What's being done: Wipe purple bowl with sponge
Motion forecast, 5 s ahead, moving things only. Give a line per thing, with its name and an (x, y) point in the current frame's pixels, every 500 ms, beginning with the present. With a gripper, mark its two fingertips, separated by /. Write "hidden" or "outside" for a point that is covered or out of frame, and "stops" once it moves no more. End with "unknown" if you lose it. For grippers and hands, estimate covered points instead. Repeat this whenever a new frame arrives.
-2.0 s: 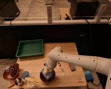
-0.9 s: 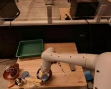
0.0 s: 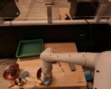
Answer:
blue sponge: (47, 81) (49, 78) (51, 75) (51, 73) (48, 73) (47, 76) (47, 78) (50, 78) (53, 79) (51, 77) (49, 74)
purple bowl: (44, 74) (46, 75) (47, 75) (49, 75) (48, 75) (48, 75) (48, 75) (48, 75) (48, 75) (48, 74) (49, 74)
robot's right gripper: (46, 79)/(46, 79) (50, 78)/(49, 78) (50, 73)/(50, 74) (51, 71)/(50, 71) (47, 71)/(47, 71) (47, 74)/(46, 75) (46, 76)/(45, 77) (49, 78)/(48, 78) (52, 77)/(52, 77) (53, 72)/(52, 72) (49, 71)/(48, 71)

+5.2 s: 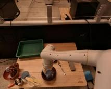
blue sponge: (48, 73) (48, 78) (50, 79) (54, 77) (53, 75) (50, 75) (47, 77) (48, 79) (49, 80) stops
robot's right gripper: (47, 72)/(46, 72) (46, 77)/(45, 78) (50, 79)/(50, 79) (52, 76)/(52, 76) (52, 73)/(52, 74) (49, 72)/(48, 73) (46, 75)/(46, 76) (48, 78)/(47, 78) (49, 79)/(48, 79) stops

